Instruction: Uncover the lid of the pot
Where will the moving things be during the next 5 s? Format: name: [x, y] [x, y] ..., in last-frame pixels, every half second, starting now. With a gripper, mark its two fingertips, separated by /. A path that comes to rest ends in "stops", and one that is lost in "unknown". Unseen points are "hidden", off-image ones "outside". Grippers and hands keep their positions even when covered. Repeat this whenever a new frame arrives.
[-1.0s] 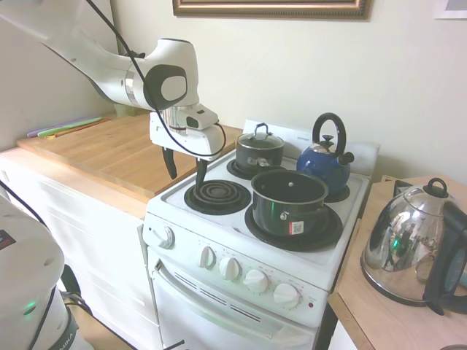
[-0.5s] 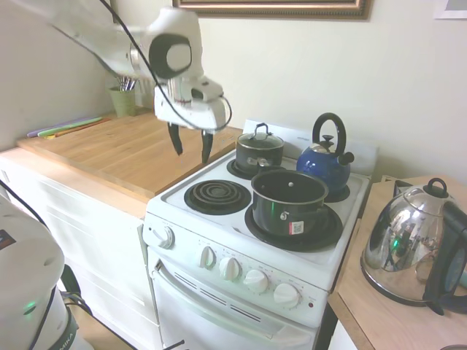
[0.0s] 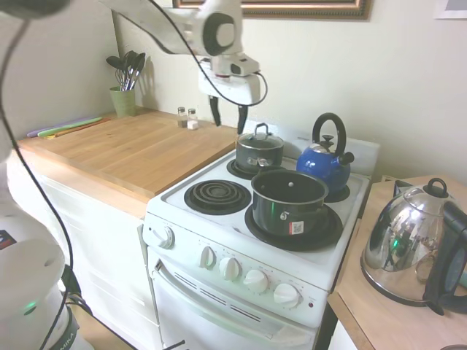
glass pot lid: [260, 139] [260, 139] [260, 139] [261, 135] [263, 131] [256, 112] [225, 120] [194, 132] [168, 144] [177, 149] [176, 149]
robot gripper: [218, 125]/[239, 133] [241, 122]/[259, 131] [251, 129]/[263, 136] [257, 128]/[264, 133] [260, 123]/[265, 126] [253, 103]/[256, 105] [224, 112]/[227, 113] [193, 124]/[197, 125] [168, 137]/[171, 138] [174, 142]/[177, 143] [173, 142]/[179, 143]

